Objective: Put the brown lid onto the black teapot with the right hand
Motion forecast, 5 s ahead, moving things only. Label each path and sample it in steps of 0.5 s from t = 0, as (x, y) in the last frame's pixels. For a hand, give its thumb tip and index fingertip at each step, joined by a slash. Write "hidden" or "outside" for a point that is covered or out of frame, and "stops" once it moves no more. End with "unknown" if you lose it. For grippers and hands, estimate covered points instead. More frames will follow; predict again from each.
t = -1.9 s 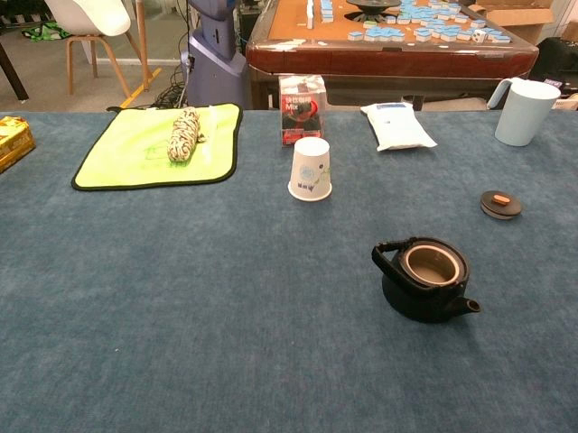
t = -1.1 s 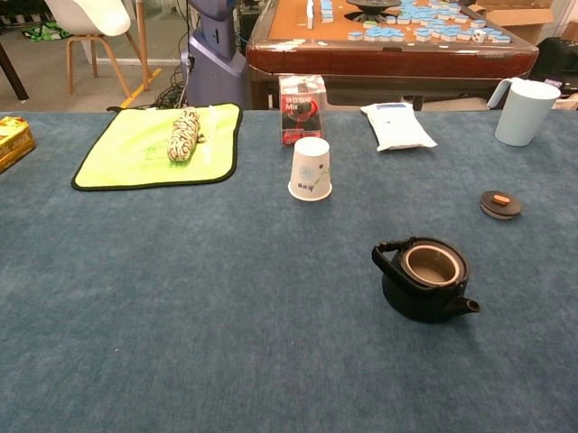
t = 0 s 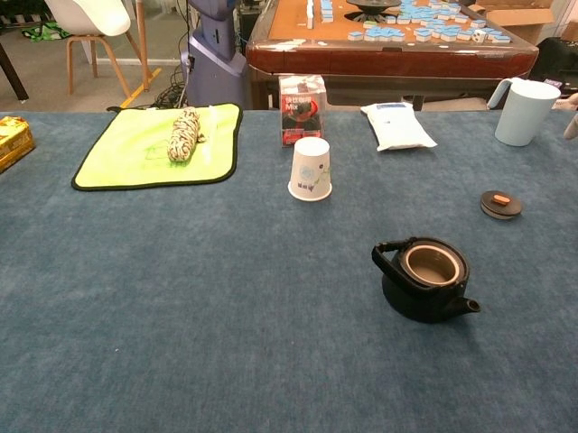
five-fingered robot hand: (576, 180)/(567, 137) (569, 194)/(538, 149) (540, 204)/(512, 161) (521, 212)/(495, 172) (517, 219)/(491, 179) (511, 222)/(488, 182) (509, 224)/(488, 188) (505, 224)/(488, 192) stops

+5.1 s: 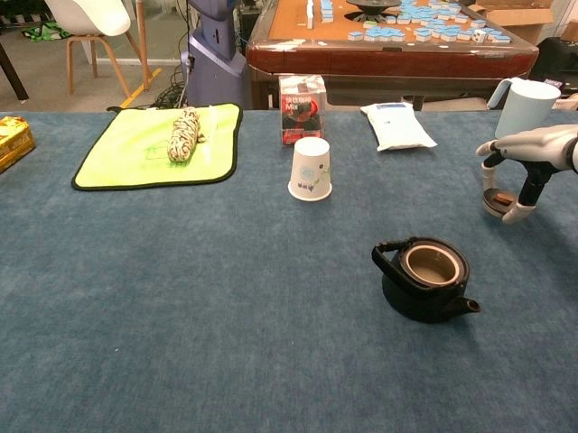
brown lid with orange knob: (503, 203) (502, 198) (508, 203) (491, 211) (470, 229) (454, 245) (449, 248) (442, 251) (437, 256) stops
five-fingered robot hand: (504, 220)/(489, 190) (506, 216)/(487, 184) (514, 223)/(489, 189) (499, 234)/(470, 196) (479, 255)/(447, 215) (463, 272)/(433, 228) (458, 274)/(428, 231) (457, 271)/(421, 226) (460, 266)/(419, 215) (468, 264)/(424, 211) (486, 272)/(442, 223)

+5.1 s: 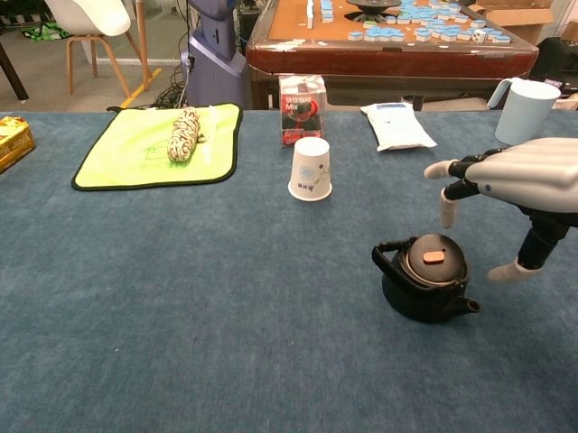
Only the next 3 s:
five-fingered robot hand: (490, 275)/(447, 226) (486, 283)/(443, 237) (488, 288)/(444, 243) (487, 287)/(446, 243) (507, 243)/(466, 196) (537, 201)/(503, 158) outside

